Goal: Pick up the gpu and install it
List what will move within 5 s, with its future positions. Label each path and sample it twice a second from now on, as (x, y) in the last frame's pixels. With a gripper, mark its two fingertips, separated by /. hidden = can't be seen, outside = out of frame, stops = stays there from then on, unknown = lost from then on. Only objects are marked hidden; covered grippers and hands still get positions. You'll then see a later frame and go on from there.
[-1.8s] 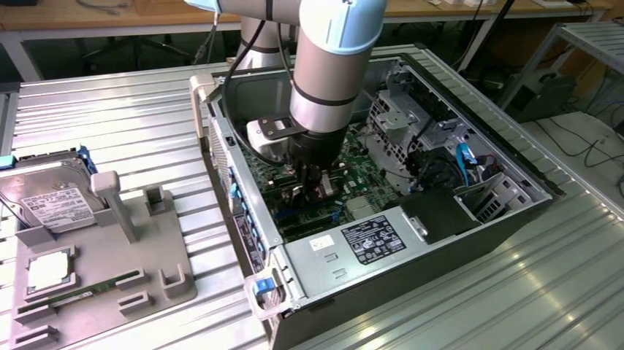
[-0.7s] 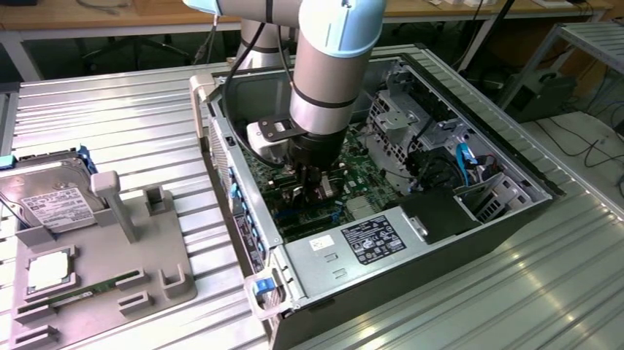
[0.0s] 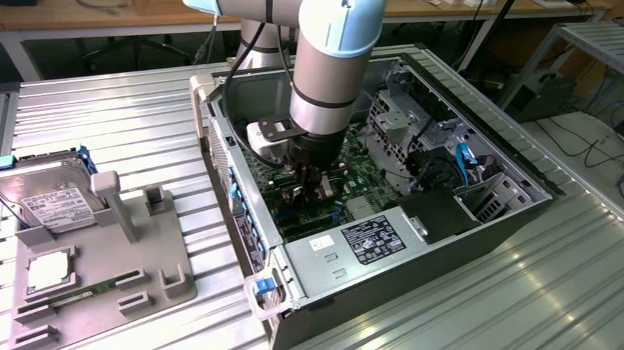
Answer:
gripper: (300, 196)/(304, 204) (299, 194)/(305, 206) (299, 192)/(305, 205) (300, 189)/(306, 202) (301, 186)/(307, 198) (302, 181)/(308, 194) (303, 178)/(309, 191) (303, 175)/(310, 188) (304, 172)/(311, 185) (305, 175)/(309, 182) (307, 178)/(307, 179)

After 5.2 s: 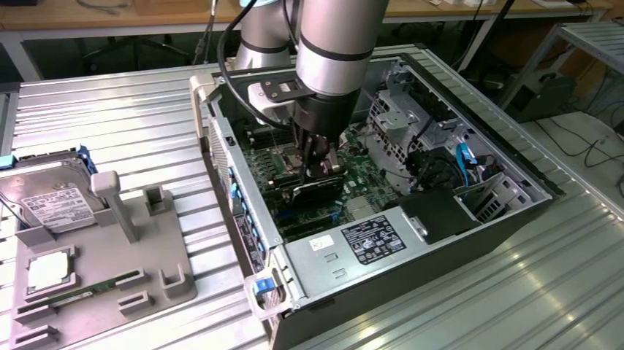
gripper: (307, 178)/(307, 179) (307, 178)/(307, 179) (307, 178)/(307, 179) (304, 179)/(304, 180) (300, 180)/(300, 181) (297, 181)/(298, 181) (296, 182)/(296, 182) (295, 183)/(295, 184) (291, 184)/(291, 184) (289, 185)/(289, 185) (286, 186)/(286, 186)

